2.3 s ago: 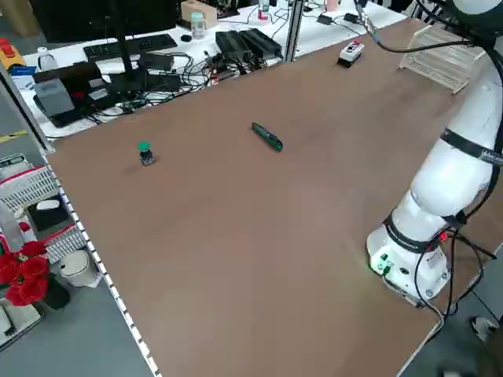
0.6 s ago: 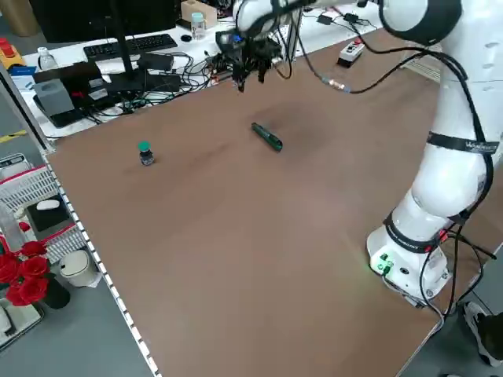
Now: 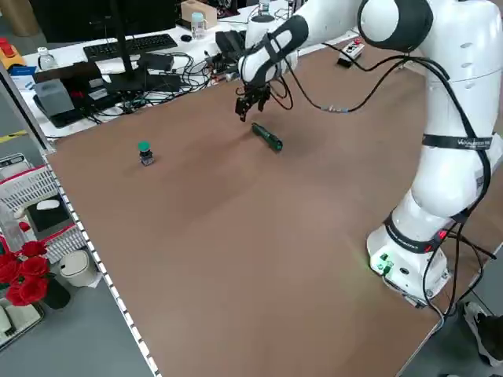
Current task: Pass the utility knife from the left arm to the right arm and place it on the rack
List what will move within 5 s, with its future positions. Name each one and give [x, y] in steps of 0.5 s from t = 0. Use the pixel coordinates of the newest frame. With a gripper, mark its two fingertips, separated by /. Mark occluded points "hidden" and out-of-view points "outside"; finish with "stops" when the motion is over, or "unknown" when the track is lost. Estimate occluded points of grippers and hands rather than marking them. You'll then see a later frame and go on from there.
green and black utility knife: [267, 137] [267, 137] [267, 137] [267, 137] [265, 137] [268, 132] [285, 106] [303, 80] [321, 60] [338, 44] [356, 28]
left black gripper: [243, 121]/[261, 111] [248, 131]/[266, 120] [252, 138]/[268, 127] [253, 139]/[267, 130] [255, 138]/[264, 132] [259, 133]/[264, 128] [276, 109]/[281, 104] [294, 85]/[297, 80] [312, 66]/[314, 61] [331, 51]/[333, 46] [349, 35]/[352, 31]

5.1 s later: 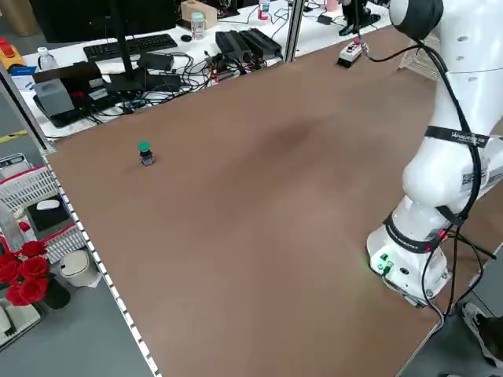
green and black utility knife: [359, 25] [363, 23] [368, 21] [371, 19] stops
left black gripper: [353, 32]/[355, 27] [358, 30]/[360, 25] [363, 27]/[365, 23] [366, 25]/[369, 20] [369, 22]/[371, 17] [369, 22]/[371, 17] [369, 22]/[371, 17] [369, 22]/[371, 17] [369, 21]/[371, 16] [362, 15]/[366, 10] [355, 10]/[360, 4]

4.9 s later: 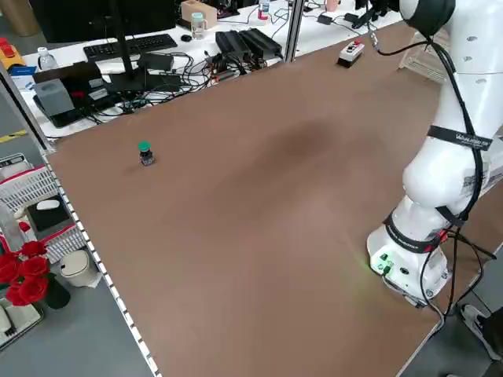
green and black utility knife: [369, 15] hidden hidden hidden hidden hidden hidden hidden hidden [442, 38] [441, 41]
left black gripper: [358, 10]/[362, 4] [346, 11]/[350, 4] [333, 12]/[337, 4] [320, 14]/[323, 5] [302, 17]/[305, 8] [286, 21]/[290, 12] [283, 30]/[286, 19] [281, 31]/[284, 20] [282, 22]/[286, 13] [283, 13]/[288, 6] [283, 11]/[293, 5]
right black gripper: [381, 15]/[378, 8] outside outside outside outside outside outside outside outside [450, 42]/[454, 35] [448, 43]/[455, 35]

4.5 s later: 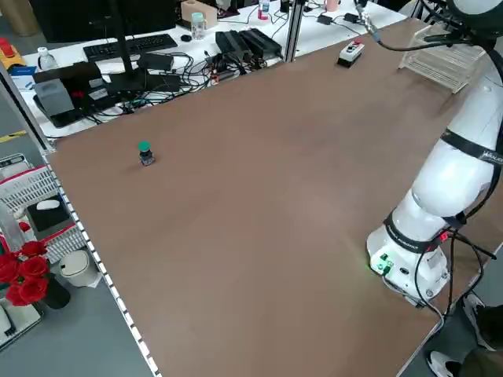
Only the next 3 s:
left black gripper: [283, 13]/[288, 6] [283, 11]/[293, 5] [283, 10]/[298, 4] [283, 7]/[301, 2] [283, 5]/[303, 1] outside outside

